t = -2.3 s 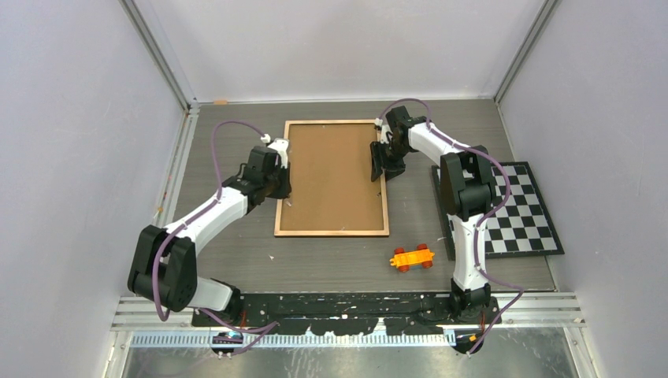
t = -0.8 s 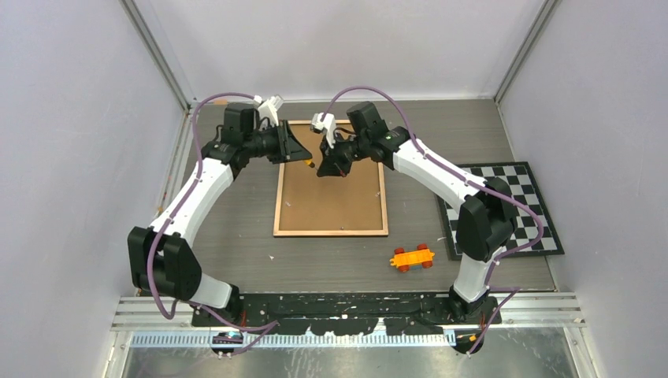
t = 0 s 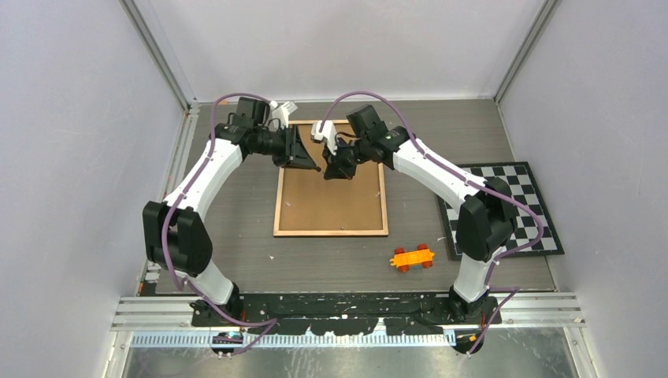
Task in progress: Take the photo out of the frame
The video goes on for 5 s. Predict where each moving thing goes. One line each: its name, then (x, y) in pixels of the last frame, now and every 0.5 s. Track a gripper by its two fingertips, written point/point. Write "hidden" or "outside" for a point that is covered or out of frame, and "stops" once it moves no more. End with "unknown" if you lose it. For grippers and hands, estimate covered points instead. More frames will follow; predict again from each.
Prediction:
wooden picture frame: (332, 176) (332, 176) (332, 176) (327, 179) (319, 183) (317, 189) (314, 194) stops
small screwdriver: (312, 165) (298, 159) (276, 149) (271, 152) (264, 154) (262, 160) (261, 166) stops
robot's left gripper: (313, 167)/(316, 166) (292, 154)/(295, 153) (273, 148)/(276, 147) (263, 149)/(267, 149) (261, 153)/(265, 154) (257, 155)/(260, 157) (260, 165)/(263, 167) (259, 166)/(262, 168) (258, 166)/(261, 169) (263, 165)/(266, 167) (267, 168)/(270, 170)
robot's right gripper: (326, 175)/(326, 175) (344, 151)/(357, 142) (375, 153)/(391, 152) (374, 159)/(380, 159) (361, 162)/(365, 161) (359, 163)/(363, 162) (357, 172)/(361, 171) stops

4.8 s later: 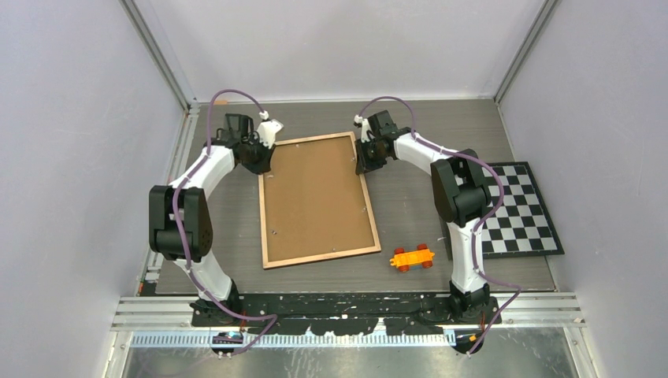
wooden picture frame: (313, 197) (322, 189) (332, 181) (338, 175) stops
small screwdriver: (263, 170) (253, 163) (243, 155) (232, 151) (227, 154) (225, 156) (225, 152) (225, 150) stops
robot's left gripper: (266, 167)/(269, 169) (266, 158)/(269, 159) (255, 156)/(258, 157) (228, 150)/(231, 149) (221, 154)/(225, 153) (220, 155)/(224, 154) (221, 152)/(225, 151) (220, 149)/(224, 148) stops
robot's right gripper: (358, 173)/(362, 172) (361, 163)/(365, 162) (367, 139)/(384, 132) (302, 175)/(319, 165) (289, 188)/(302, 178) (285, 195)/(291, 188) (288, 200)/(290, 193) (302, 208)/(302, 208) (309, 200)/(313, 187) (385, 150)/(399, 146) (381, 156)/(392, 152)

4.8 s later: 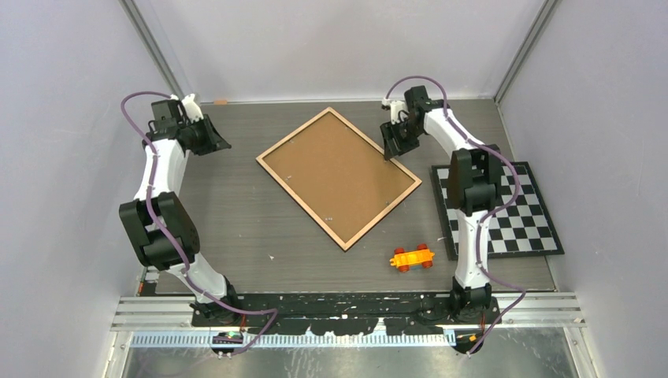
wooden picture frame: (338, 174) (337, 174) (318, 192) (323, 184) (333, 170) (337, 164) (337, 164) (337, 166) (336, 167) (331, 169) (327, 171)
small screwdriver: (228, 146) (228, 147) (228, 147) (227, 148) (227, 148) (228, 150) (230, 152) (229, 152) (229, 153) (240, 161) (260, 173)
robot's left gripper: (223, 146)/(226, 145) (223, 147)/(227, 146) (223, 147)/(227, 146) (222, 148)/(225, 147) (222, 148)/(226, 147) (224, 147)/(227, 146) (225, 152)/(228, 151) (224, 152)/(227, 150) (224, 152)/(227, 151) (227, 154)/(230, 154) (259, 172)/(263, 174)
robot's right gripper: (386, 159)/(397, 154) (373, 154)/(381, 150) (353, 164)/(355, 161) (343, 160)/(346, 154) (364, 125)/(385, 110) (393, 139)/(418, 142) (384, 179)/(404, 182) (394, 191)/(396, 191) (399, 189)/(401, 189) (395, 183)/(397, 182) (390, 185)/(393, 185)

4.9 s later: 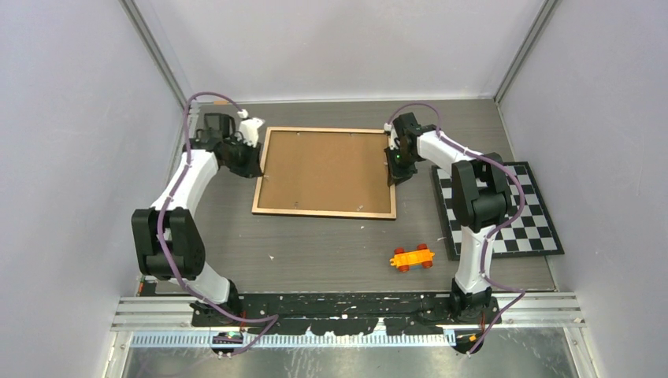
wooden picture frame: (327, 171) (327, 171) (327, 171) (327, 171) (327, 171) (327, 171) (328, 169) (332, 158) stops
small screwdriver: (259, 173) (263, 172) (260, 167) (261, 168) (262, 170) (265, 170) (267, 169) (265, 166) (245, 156) (224, 158) (216, 160)
robot's left gripper: (256, 171)/(259, 173) (264, 169)/(267, 171) (262, 163)/(265, 166) (262, 166)/(264, 168) (263, 168)/(266, 171) (266, 168)/(269, 170) (270, 168)/(273, 170) (265, 165)/(268, 166) (238, 152)/(241, 152) (218, 159)/(222, 158) (211, 159)/(215, 158)
robot's right gripper: (390, 185)/(393, 185) (390, 185)/(393, 185) (390, 186)/(393, 185) (390, 186)/(393, 185) (390, 186)/(393, 186) (390, 186)/(393, 186) (392, 185)/(395, 184) (394, 158)/(405, 157) (346, 159)/(364, 154) (281, 180)/(301, 172) (261, 190)/(278, 181)

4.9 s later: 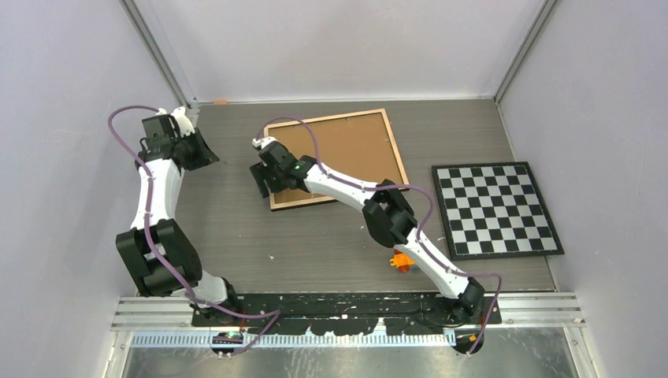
wooden picture frame: (332, 158) (331, 158) (333, 170) (333, 171) (333, 171) (331, 171) (326, 186) (321, 182) (316, 181) stops
small screwdriver: (216, 160) (218, 160) (223, 160) (224, 158) (223, 155) (220, 155) (219, 155) (225, 158) (254, 172) stops
robot's left gripper: (211, 159)/(215, 158) (214, 159)/(218, 158) (219, 160)/(223, 158) (220, 157)/(223, 156) (219, 155)/(222, 154) (217, 154)/(220, 153) (215, 154)/(218, 152) (220, 156)/(224, 155) (257, 172)/(261, 173) stops
robot's right gripper: (263, 190)/(281, 181) (272, 194)/(273, 192) (293, 226)/(296, 219) (351, 184)/(367, 180) (401, 188)/(419, 195) (399, 183)/(411, 190) (399, 185)/(406, 188) (384, 150)/(390, 150) (364, 145)/(376, 142) (362, 168)/(384, 169) (362, 178)/(375, 179)

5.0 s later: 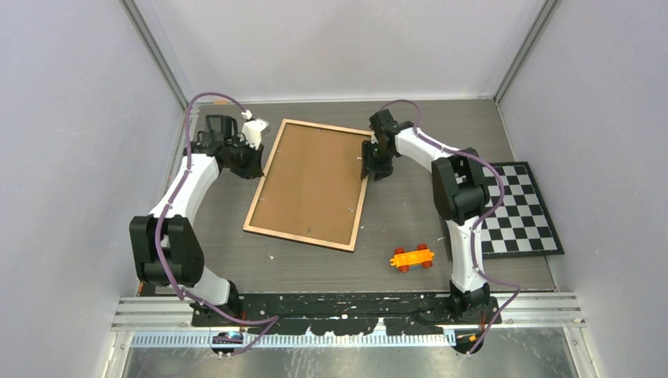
small screwdriver: (258, 174) (260, 179) (267, 182) (268, 188) (268, 191) (268, 192) (269, 193) (271, 193) (278, 193) (277, 170) (272, 157)
robot's left gripper: (258, 171)/(261, 173) (263, 177)/(266, 179) (271, 178)/(274, 181) (271, 186)/(273, 190) (271, 188)/(273, 191) (271, 190)/(273, 193) (272, 191)/(274, 195) (273, 192)/(276, 194) (281, 192)/(284, 194) (283, 171)/(286, 173) (274, 153)/(278, 155)
robot's right gripper: (363, 178)/(375, 179) (374, 161)/(378, 161) (368, 161)/(381, 162) (368, 172)/(379, 173) (374, 174)/(376, 174) (374, 174)/(376, 174) (374, 174)/(377, 174) (374, 174)/(377, 174) (373, 174)/(377, 174) (372, 174)/(375, 174) (362, 177)/(365, 177)

